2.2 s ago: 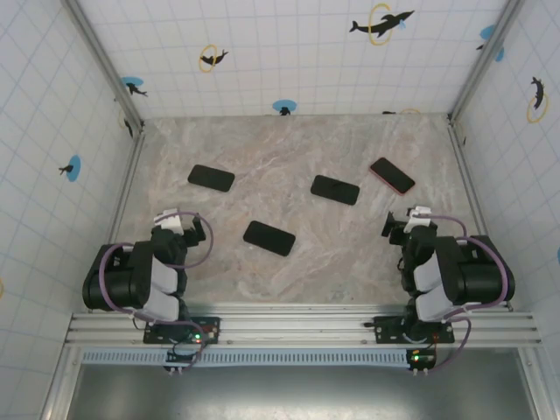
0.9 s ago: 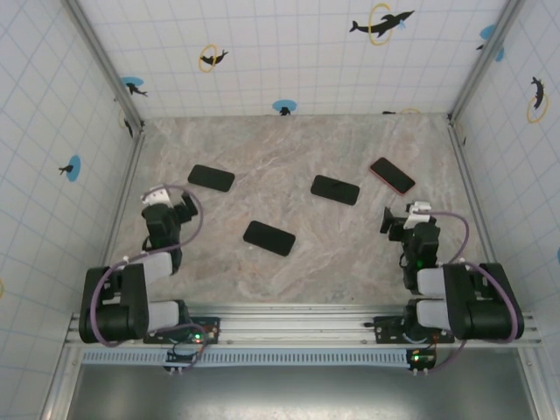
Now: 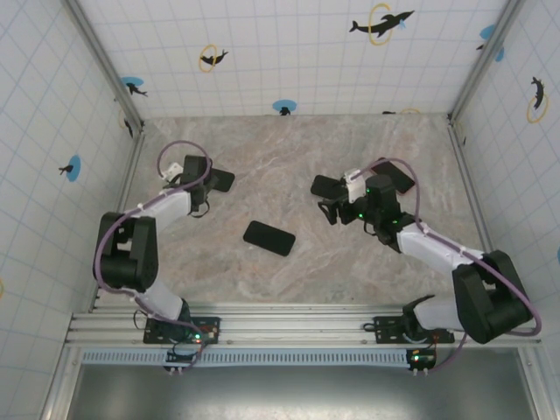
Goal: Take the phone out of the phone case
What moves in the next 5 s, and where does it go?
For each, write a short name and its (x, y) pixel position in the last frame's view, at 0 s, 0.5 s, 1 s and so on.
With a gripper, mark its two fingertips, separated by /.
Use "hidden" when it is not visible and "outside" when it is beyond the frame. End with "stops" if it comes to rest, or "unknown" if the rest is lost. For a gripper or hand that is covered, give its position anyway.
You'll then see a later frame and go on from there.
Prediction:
black phone with purple edge: (211, 178) (211, 178) (211, 178) (211, 178) (211, 178) (212, 179) (218, 178) (239, 173) (254, 174) (266, 175) (274, 172)
black phone case: (211, 178) (211, 178) (211, 178) (211, 178) (211, 178) (212, 179) (218, 178) (239, 173) (254, 174) (266, 175) (274, 172)
robot's left gripper: (186, 199)/(204, 177) (196, 177)/(213, 156) (198, 186)/(213, 165) (201, 188)/(216, 168) (202, 188)/(216, 170) (203, 189)/(214, 173) (207, 186)/(220, 170) (228, 175)/(245, 160) (249, 178)/(268, 165) (254, 178)/(273, 165) (251, 168)/(275, 155)
robot's right gripper: (319, 203)/(343, 191) (308, 208)/(332, 193) (310, 208)/(333, 194) (307, 208)/(330, 195) (305, 203)/(326, 192) (305, 199)/(325, 190) (304, 198)/(322, 191) (290, 198)/(306, 197) (270, 189)/(280, 189) (270, 188)/(271, 188) (277, 186)/(278, 186)

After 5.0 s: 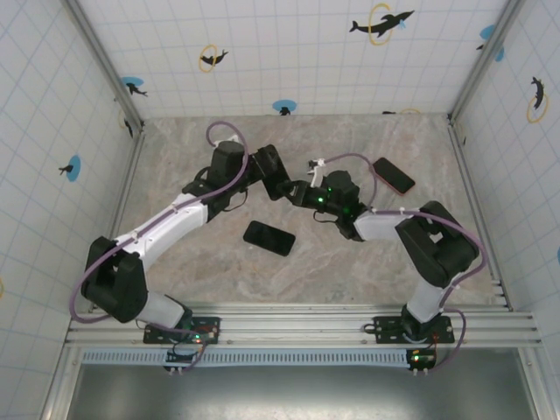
black phone with purple edge: (274, 172) (281, 167) (288, 161) (292, 154) (294, 147) (300, 147) stops
black phone case: (274, 172) (281, 167) (288, 161) (292, 154) (294, 147) (300, 147) stops
robot's left gripper: (251, 168)/(275, 155) (271, 152)/(283, 143) (283, 140)/(285, 137) (285, 136)/(286, 135) (285, 128)/(285, 127) stops
robot's right gripper: (278, 186)/(279, 186) (291, 178)/(291, 178) (296, 174)/(295, 175) (297, 173)/(296, 176) (294, 180)/(297, 180) (296, 177)/(298, 176) (300, 177)/(300, 177) (298, 181)/(300, 180) (300, 176)/(301, 176) (300, 176)/(300, 175) (305, 178)/(306, 177)

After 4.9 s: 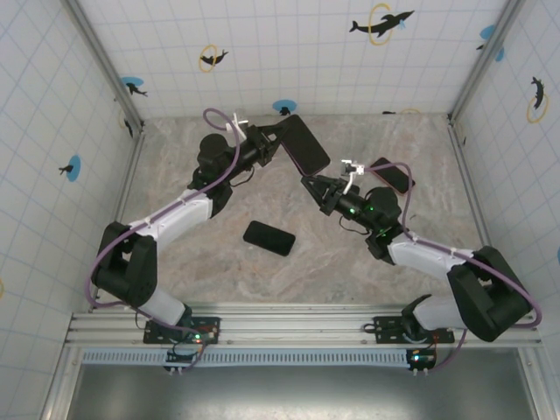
black phone with purple edge: (303, 145) (299, 157) (296, 169) (295, 175) stops
black phone case: (303, 145) (299, 157) (296, 169) (295, 175) stops
robot's left gripper: (289, 128)/(289, 126) (293, 130)/(293, 129) (294, 147)/(295, 148) (293, 155)/(294, 156) (294, 157)/(294, 159) (295, 157)/(295, 158) (296, 155)/(296, 156) (294, 151)/(295, 151) stops
robot's right gripper: (304, 178)/(305, 177) (311, 185)/(318, 180) (312, 201)/(315, 189) (304, 209)/(304, 202) (303, 209)/(302, 206) (302, 209)/(302, 206) (303, 209)/(303, 204) (303, 197)/(303, 195) (306, 198)/(307, 188) (306, 210)/(306, 198) (305, 206)/(304, 203)

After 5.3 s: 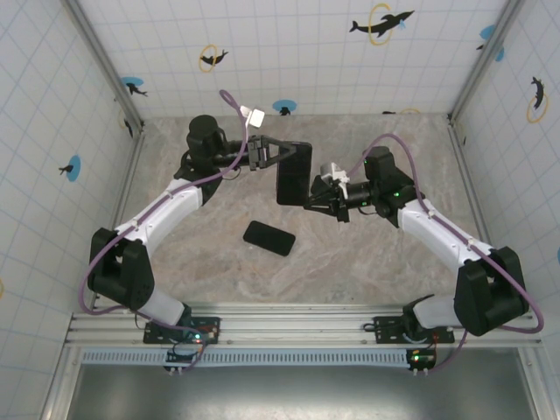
black phone with purple edge: (294, 173) (291, 165) (292, 163) (296, 167) (294, 160) (296, 158) (299, 162) (308, 155) (314, 149) stops
black phone case: (294, 173) (291, 165) (292, 163) (296, 167) (294, 160) (296, 158) (299, 162) (309, 157) (315, 151) stops
robot's left gripper: (296, 150)/(296, 150) (294, 140)/(294, 141) (294, 138)/(294, 139) (297, 141)/(297, 141) (287, 134)/(287, 133) (287, 138)/(287, 136) (290, 146)/(289, 136) (290, 157)/(289, 140) (297, 176)/(295, 162) (306, 178)/(303, 165) (310, 174)/(307, 163)
robot's right gripper: (304, 207)/(303, 204) (301, 196)/(301, 194) (303, 196)/(304, 189) (305, 186)/(306, 179) (306, 180)/(308, 179) (305, 171)/(305, 173) (308, 172)/(308, 173) (316, 165)/(316, 166) (326, 158)/(326, 159) (321, 160)/(321, 161) (319, 161)/(319, 161)

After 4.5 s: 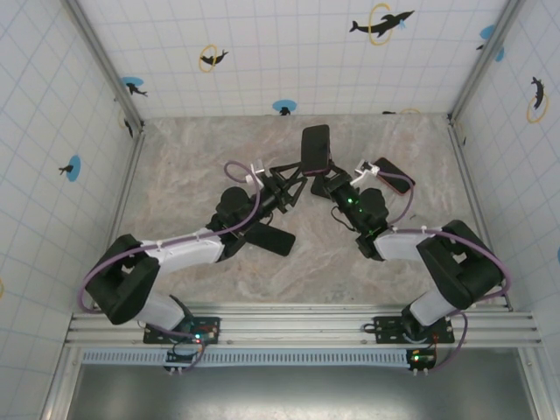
black phone with purple edge: (315, 149) (314, 148) (313, 148) (312, 147) (312, 147) (310, 146) (308, 144) (304, 146) (277, 154) (232, 176) (222, 195)
black phone case: (316, 150) (315, 150) (314, 149) (313, 149) (313, 149) (311, 149) (309, 149) (309, 149) (299, 158) (277, 177) (258, 180)
robot's left gripper: (306, 178)/(303, 165) (310, 174)/(307, 163) (312, 176)/(309, 165) (314, 171)/(312, 162) (309, 161)/(308, 158) (310, 162)/(310, 161) (307, 159)/(307, 157) (306, 161)/(306, 159) (278, 157)/(278, 155) (230, 189)/(230, 187) (219, 205)/(220, 203)
robot's right gripper: (321, 160)/(321, 161) (319, 161)/(319, 161) (318, 160)/(318, 160) (318, 159)/(318, 159) (317, 159)/(317, 160) (317, 162)/(317, 162) (317, 161)/(317, 161) (318, 160)/(318, 161) (309, 169)/(310, 169) (283, 186)/(283, 186) (263, 187)/(264, 187)

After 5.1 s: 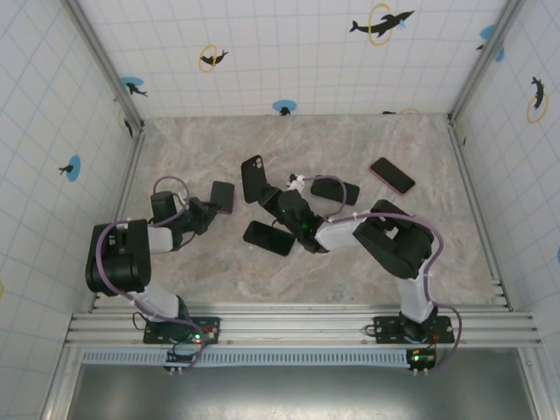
black phone case: (255, 179) (248, 181) (248, 187) (247, 192) (242, 194) (239, 195) stops
robot's left gripper: (220, 206)/(220, 205) (216, 208)/(217, 203) (214, 214)/(216, 202) (209, 215)/(214, 199) (207, 216)/(213, 199) (206, 218)/(212, 200) (202, 218)/(210, 201) (199, 216)/(208, 197) (210, 209)/(221, 189) (223, 209)/(233, 189) (224, 209)/(234, 189)
robot's right gripper: (261, 187)/(261, 187) (255, 189)/(255, 189) (253, 194)/(254, 194) (251, 198)/(252, 199) (247, 201)/(248, 201) (240, 202)/(244, 204) (237, 200)/(249, 205) (235, 196)/(255, 198) (263, 220)/(284, 205) (275, 245)/(287, 220) (271, 252)/(280, 226)

